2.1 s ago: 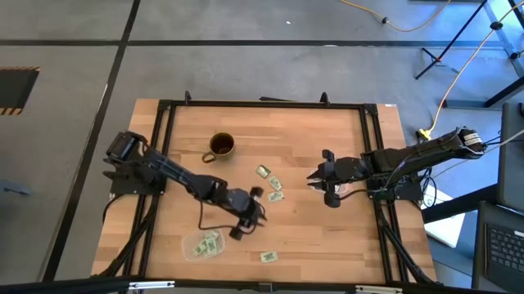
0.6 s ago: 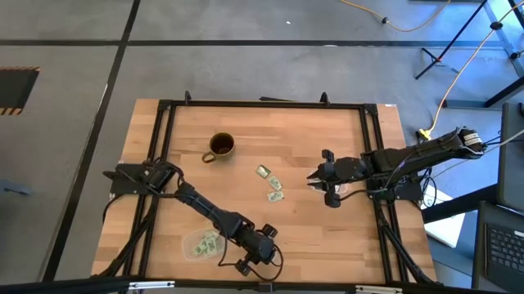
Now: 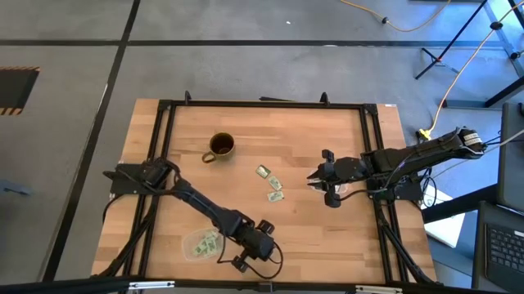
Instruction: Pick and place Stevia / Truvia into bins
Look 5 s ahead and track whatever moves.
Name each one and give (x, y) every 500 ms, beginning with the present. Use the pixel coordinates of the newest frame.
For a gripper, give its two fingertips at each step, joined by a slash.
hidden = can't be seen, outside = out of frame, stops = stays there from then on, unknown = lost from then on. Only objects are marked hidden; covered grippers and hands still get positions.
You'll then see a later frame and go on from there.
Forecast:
robot's left gripper: (263, 255)/(263, 255) (245, 241)/(245, 241) (217, 246)/(217, 246) (211, 244)/(211, 244) (206, 239)/(208, 243) (218, 226)/(220, 232) (224, 210)/(225, 214) (238, 210)/(238, 214) (241, 197)/(241, 201) stops
robot's right gripper: (308, 185)/(308, 179) (308, 185)/(308, 180) (308, 185)/(308, 180) (308, 185)/(308, 180) (308, 185)/(307, 179) (303, 185)/(302, 179) (291, 193)/(290, 187) (284, 199)/(283, 194) (277, 199)/(277, 194) (282, 197)/(281, 194) (284, 196)/(284, 196)

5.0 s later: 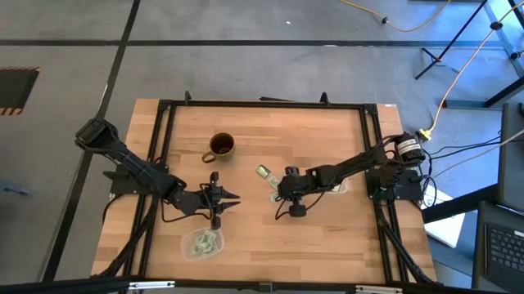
light green sweetener packet: (277, 197) (271, 200) (263, 209) (259, 225) (259, 225) (259, 224) (249, 226) (233, 230) (223, 229) hidden hidden
robot's left gripper: (241, 198)/(241, 202) (241, 198)/(241, 202) (242, 208)/(241, 214) (254, 215)/(252, 221) (258, 221)/(256, 224) (256, 224)/(255, 224) (252, 217)/(252, 217) (231, 231)/(231, 231) (217, 228)/(217, 228) (200, 241)/(200, 241) (199, 244)/(199, 244)
robot's right gripper: (284, 196)/(284, 196) (279, 197)/(279, 197) (268, 206)/(268, 206) (266, 220)/(266, 220) (265, 220)/(265, 220) (265, 220)/(265, 220) (266, 209)/(265, 203) (273, 194)/(272, 185) (277, 187)/(278, 180) (275, 182)/(275, 175) (273, 180)/(274, 173)

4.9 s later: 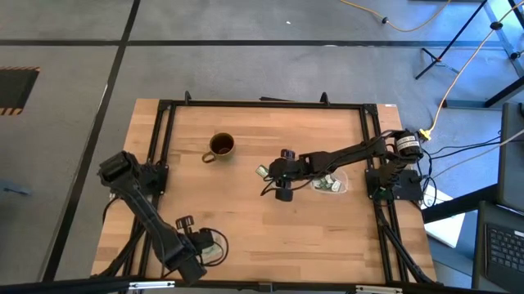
light green sweetener packet: hidden hidden hidden hidden hidden hidden (274, 182) (273, 180) (273, 180) hidden (264, 230)
robot's left gripper: (199, 244)/(199, 244) (205, 244)/(205, 244) (208, 245)/(208, 245) (208, 243)/(208, 244) (201, 232)/(203, 239) (208, 214)/(210, 219) (211, 211)/(213, 216) (211, 211)/(213, 215) (211, 211)/(213, 215) (217, 207)/(219, 212) (246, 209)/(245, 216)
robot's right gripper: (273, 180)/(274, 173) (273, 180)/(274, 173) (273, 180)/(274, 173) (273, 180)/(274, 173) (274, 180)/(274, 173) (275, 181)/(276, 174) (280, 187)/(280, 180) (280, 188)/(281, 184) (281, 186)/(281, 186) (276, 196)/(276, 196) (269, 231)/(269, 231)

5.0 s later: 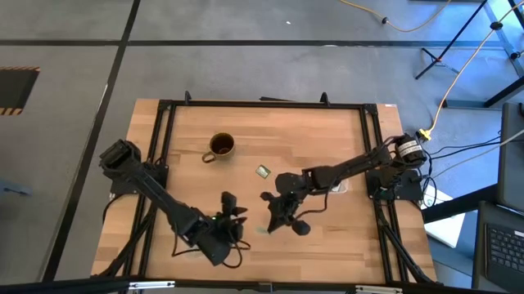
light green sweetener packet: (264, 230) (263, 232) (262, 233) hidden hidden hidden hidden (211, 240) stops
robot's left gripper: (246, 209)/(245, 216) (261, 224)/(258, 231) (259, 231)/(259, 231) (257, 234)/(257, 234) (215, 246)/(215, 246) (206, 249)/(206, 250) (207, 242)/(207, 243) (199, 240)/(201, 244) (204, 200)/(206, 205) (207, 192)/(209, 196) (202, 191)/(204, 195)
robot's right gripper: (269, 231)/(269, 231) (269, 234)/(269, 234) (269, 234)/(269, 234) (270, 233)/(268, 230) (266, 206)/(263, 198) (265, 206)/(263, 198) (266, 206)/(263, 198) (266, 206)/(263, 198) (264, 201)/(261, 192) (261, 180)/(261, 172) (263, 172)/(264, 168)

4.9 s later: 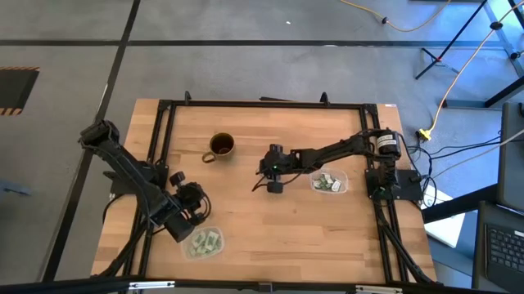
robot's right gripper: (263, 172)/(263, 168) (264, 174)/(264, 171) (267, 174)/(267, 171) (268, 172)/(268, 172) (266, 176)/(266, 175) (282, 189)/(282, 189) (283, 192)/(283, 190) (268, 185)/(268, 178) stops

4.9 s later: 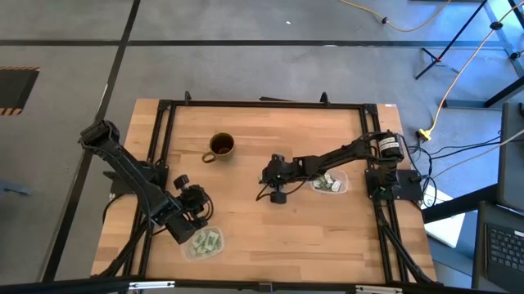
dark green and white sweetener packet: (266, 179) hidden hidden hidden hidden (319, 183) stops
robot's left gripper: (207, 196)/(208, 200) (207, 196)/(208, 200) (206, 198)/(208, 201) (207, 197)/(209, 200) (210, 193)/(212, 197) (212, 187)/(214, 191) (224, 177)/(224, 182) (211, 155)/(211, 159) (204, 159)/(204, 163) (205, 161)/(205, 165) (204, 151)/(205, 155)
robot's right gripper: (266, 182)/(266, 182) (266, 180)/(266, 180) (307, 190)/(307, 190) (327, 188)/(327, 188) (325, 184)/(326, 181) (322, 179)/(325, 171) (325, 175)/(325, 167) (329, 167)/(329, 159) (329, 169)/(329, 161) (325, 173)/(325, 165) (324, 159)/(326, 152)

